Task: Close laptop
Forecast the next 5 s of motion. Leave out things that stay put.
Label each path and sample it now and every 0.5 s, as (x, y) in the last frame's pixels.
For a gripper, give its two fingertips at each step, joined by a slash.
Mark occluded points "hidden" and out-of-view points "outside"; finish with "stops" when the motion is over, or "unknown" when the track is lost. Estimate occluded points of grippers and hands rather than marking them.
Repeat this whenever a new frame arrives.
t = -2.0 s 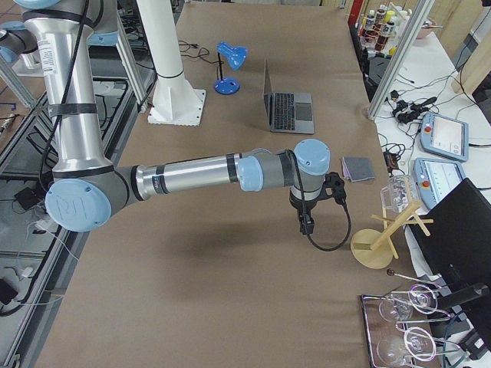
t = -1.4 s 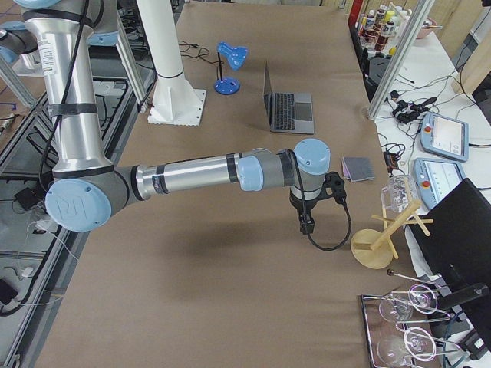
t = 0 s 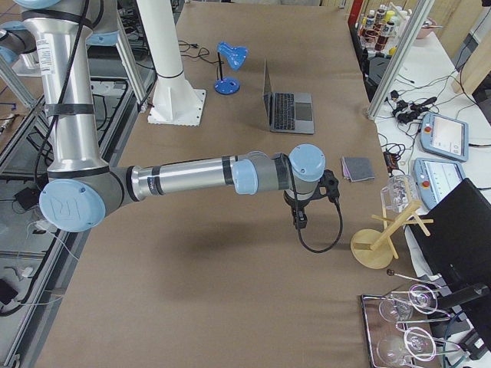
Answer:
robot's left gripper: outside outside outside (270, 18)/(271, 23) (260, 41)/(260, 44) (259, 55)/(259, 55) (260, 61)/(260, 61) (259, 63)/(259, 63) (263, 65)/(263, 65) (271, 69)/(271, 69) (285, 72)/(285, 72)
robot's right gripper: (291, 197)/(297, 223) (290, 179)/(292, 204) (278, 135)/(278, 156) (262, 99)/(258, 116) (249, 98)/(249, 101) (252, 97)/(252, 97) (255, 98)/(255, 98) (260, 98)/(260, 98) (269, 99)/(269, 99) (280, 99)/(280, 99) (291, 103)/(291, 103)

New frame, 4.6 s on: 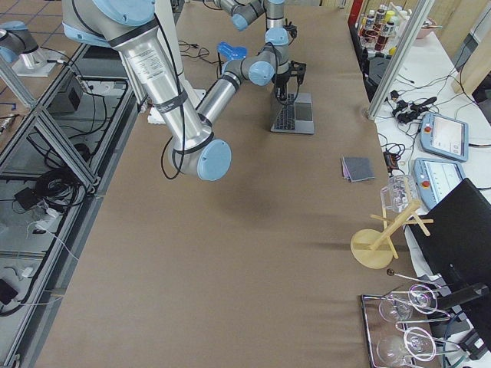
robot's left gripper: (274, 69)/(274, 69) (289, 73)/(289, 73) (301, 78)/(301, 78) (309, 85)/(309, 85) (309, 87)/(309, 87) (310, 84)/(310, 84) (301, 54)/(302, 56) (290, 20)/(289, 28) outside/(279, 4) outside outside
robot's right gripper: (282, 100)/(282, 100) (294, 105)/(294, 105) (303, 109)/(303, 109) (310, 116)/(310, 116) (310, 118)/(310, 118) (313, 113)/(313, 113) (318, 127)/(317, 132) (311, 154)/(309, 174) (294, 196)/(295, 220) (281, 226)/(285, 252) (280, 227)/(284, 253)

